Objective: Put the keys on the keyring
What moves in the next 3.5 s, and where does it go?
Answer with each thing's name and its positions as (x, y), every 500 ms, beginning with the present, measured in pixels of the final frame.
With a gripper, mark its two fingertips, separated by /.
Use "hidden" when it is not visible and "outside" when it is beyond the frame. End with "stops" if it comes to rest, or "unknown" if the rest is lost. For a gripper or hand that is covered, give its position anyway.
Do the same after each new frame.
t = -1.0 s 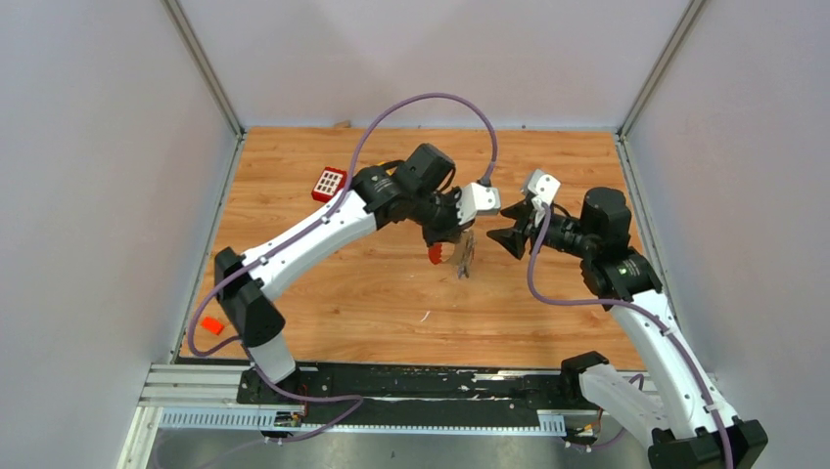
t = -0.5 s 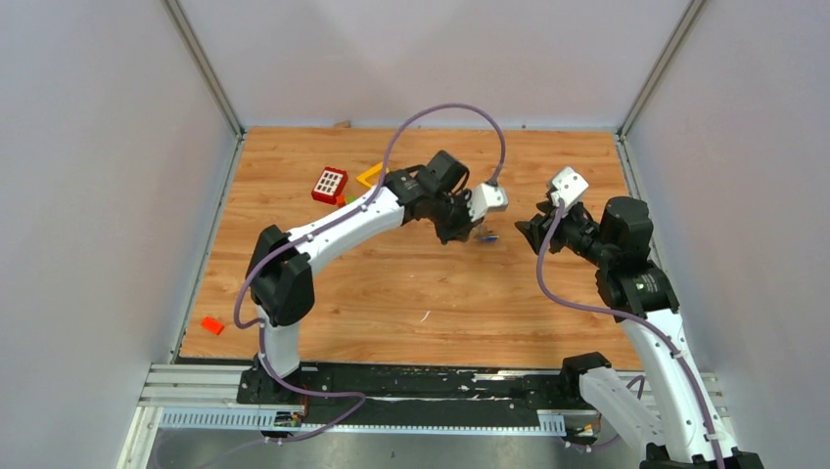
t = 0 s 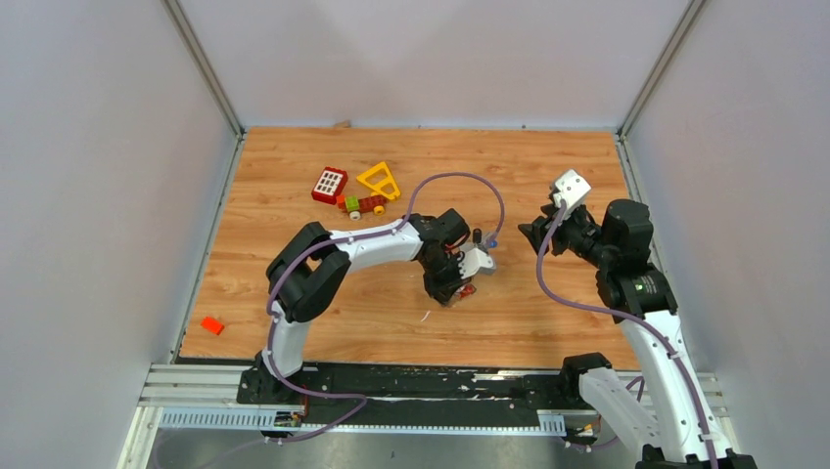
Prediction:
robot's left gripper: (446, 305)/(446, 305) (441, 309)/(441, 309) (428, 314)/(429, 320) (403, 293)/(410, 318) (362, 217)/(385, 243) (318, 187)/(353, 205) (304, 194)/(342, 210) (306, 194)/(343, 210)
robot's right gripper: (520, 225)/(539, 208) (519, 226)/(537, 209) (517, 227)/(535, 210) (514, 229)/(536, 208) (510, 229)/(543, 205) (513, 216)/(549, 197) (522, 214)/(561, 196) (522, 214)/(562, 196)

